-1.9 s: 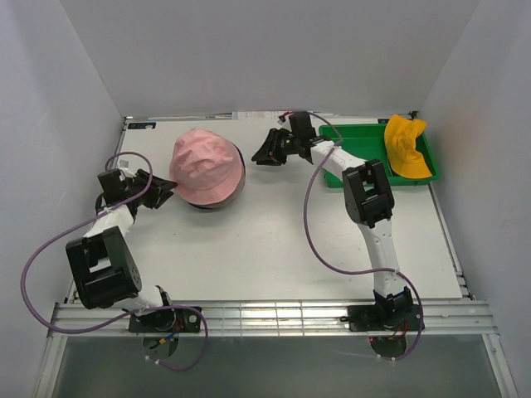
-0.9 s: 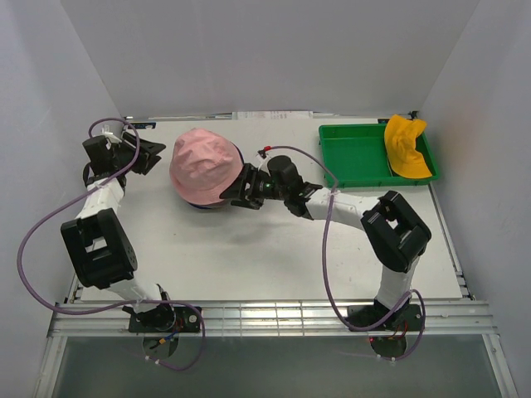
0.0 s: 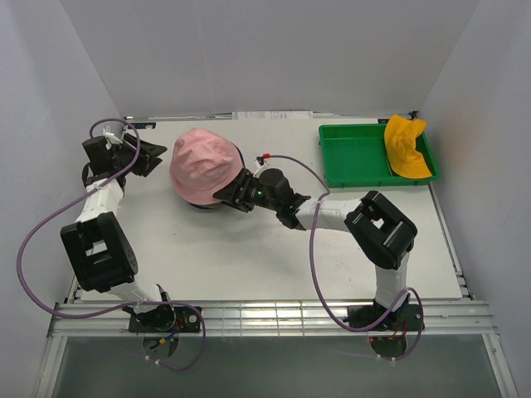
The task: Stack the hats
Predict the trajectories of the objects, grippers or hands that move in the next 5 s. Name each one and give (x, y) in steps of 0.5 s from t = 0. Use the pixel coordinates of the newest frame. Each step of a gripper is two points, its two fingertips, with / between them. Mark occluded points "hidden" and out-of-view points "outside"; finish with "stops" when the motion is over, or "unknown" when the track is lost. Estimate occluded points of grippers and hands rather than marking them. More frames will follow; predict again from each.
pink bucket hat: (206, 167) (206, 167) (210, 167) (210, 163) (212, 158) (215, 155) (217, 154) (218, 153) (218, 153) (220, 155) (220, 157)
hat with dark blue brim: (211, 173) (211, 173) (212, 173) (214, 169) (217, 163) (219, 160) stops
robot's left gripper: (161, 158)/(165, 148) (161, 159)/(166, 149) (161, 160)/(166, 150) (164, 162)/(168, 152) (165, 159)/(169, 149) (168, 152)/(171, 143) (177, 142)/(180, 134) (183, 141)/(185, 137) (184, 143)/(184, 143) (186, 153)/(186, 153) (186, 157)/(186, 157)
robot's right gripper: (214, 194)/(222, 200) (220, 197)/(222, 198) (232, 195)/(232, 195) (237, 185)/(237, 185) (246, 172)/(246, 172) (251, 166)/(251, 166) stops

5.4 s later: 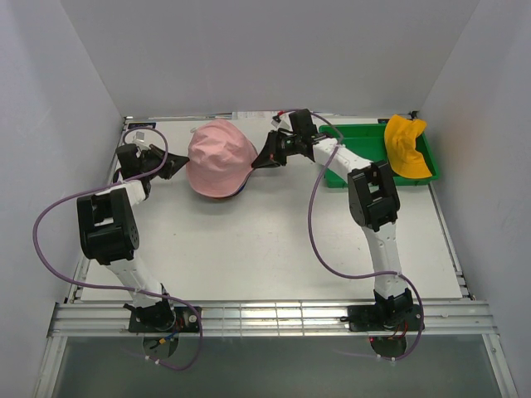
yellow bucket hat: (406, 148) (406, 148) (406, 148) (406, 148) (406, 148) (406, 148) (406, 148) (405, 148) (405, 148) (392, 128) (347, 108)
robot's left gripper: (187, 160)/(187, 160) (187, 161)/(187, 161) (187, 160)/(187, 160) (179, 173)/(182, 168) (173, 166)/(178, 157) (176, 143)/(184, 134) (194, 140)/(200, 133) (203, 140)/(209, 133) (204, 140)/(210, 133) (204, 135)/(210, 127) (222, 127)/(226, 116)
robot's right gripper: (253, 167)/(253, 167) (252, 172)/(252, 172) (252, 171)/(252, 171) (255, 173)/(258, 175) (257, 162)/(265, 166) (316, 136)/(332, 142) (398, 119)/(417, 131) (407, 125)/(427, 138) (406, 134)/(409, 136) (407, 110)/(407, 110) (359, 78)/(359, 78)

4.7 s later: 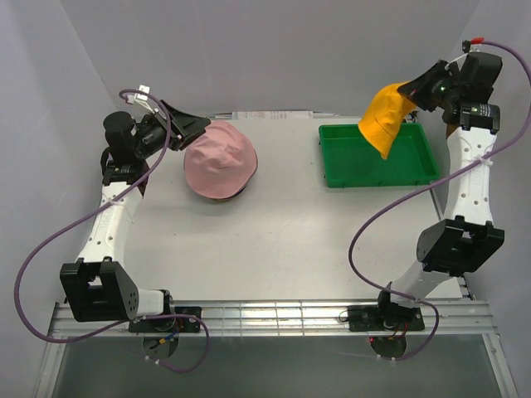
yellow bucket hat: (385, 116) (322, 106) (297, 113) (272, 120) (252, 128) (234, 136) (217, 143) (215, 145) stops
robot's left gripper: (206, 129)/(210, 120) (237, 124)/(239, 111) (249, 123)/(250, 107) (249, 112)/(249, 111) (225, 114)/(225, 114) (199, 123)/(199, 123) (187, 133)/(187, 133) (181, 140)/(181, 140) (181, 145)/(181, 145) (182, 149)/(182, 149) (183, 150)/(183, 150)
robot's right gripper: (398, 88)/(398, 88) (327, 77)/(327, 77) (284, 86)/(284, 86) (276, 91)/(276, 91) (254, 109)/(254, 109) (230, 121)/(230, 121) (224, 129)/(224, 129) (219, 128)/(226, 129) (247, 136)/(256, 139) (252, 145)/(258, 151) (251, 148)/(257, 157)

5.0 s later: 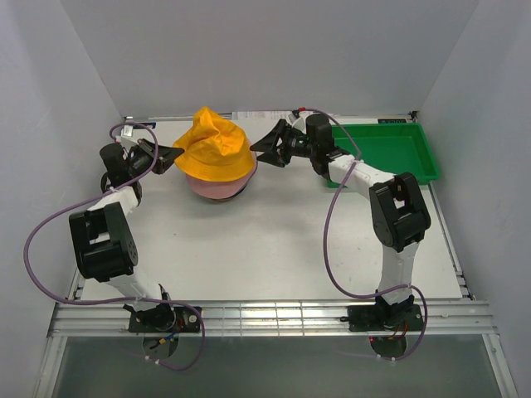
robot's left gripper: (183, 150)/(183, 150) (183, 150)/(183, 150) (183, 150)/(183, 150) (183, 151)/(183, 151) (177, 153)/(178, 149) (177, 152)/(177, 147) (179, 156)/(179, 152) (181, 157)/(180, 151) (183, 155)/(183, 154) (184, 157)/(184, 157) (187, 167)/(187, 167)
robot's right gripper: (251, 148)/(257, 157) (250, 152)/(255, 163) (245, 151)/(249, 163) (248, 161)/(248, 161) stops

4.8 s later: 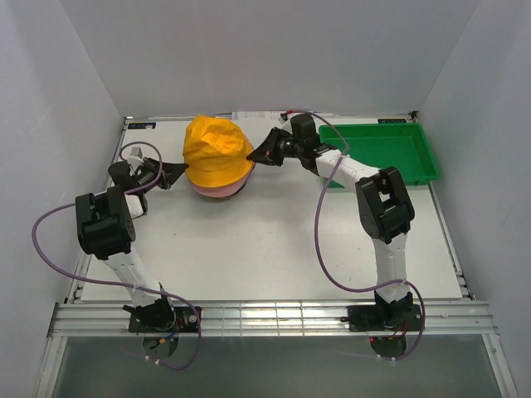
robot's left gripper: (187, 165)/(187, 165) (187, 167)/(187, 167) (186, 167)/(186, 167) (184, 166)/(184, 166) (183, 167)/(183, 167) (171, 174)/(174, 164) (171, 169)/(173, 160) (176, 167)/(178, 156) (179, 164)/(181, 154) (180, 166)/(182, 155) (182, 167)/(184, 158)
robot's right gripper: (249, 158)/(249, 158) (250, 161)/(250, 161) (252, 162)/(252, 162) (255, 161)/(255, 161) (254, 162)/(254, 162) (258, 171)/(259, 172) (250, 174)/(251, 175) (229, 181)/(233, 183) (245, 159)/(252, 163) (254, 141)/(261, 146) (250, 140)/(257, 145)

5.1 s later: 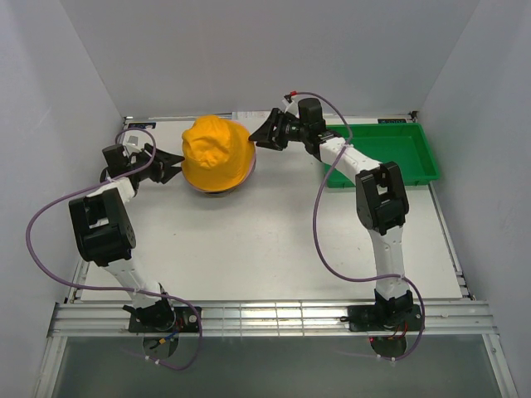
robot's right gripper: (249, 138)/(256, 143) (246, 137)/(252, 142) (246, 140)/(248, 142) (250, 146)/(250, 146) (250, 148)/(250, 148) (251, 150)/(251, 150) (251, 152)/(251, 152) (252, 156)/(252, 156) (245, 173)/(247, 175) (248, 175)/(253, 178) (253, 130)/(259, 133)

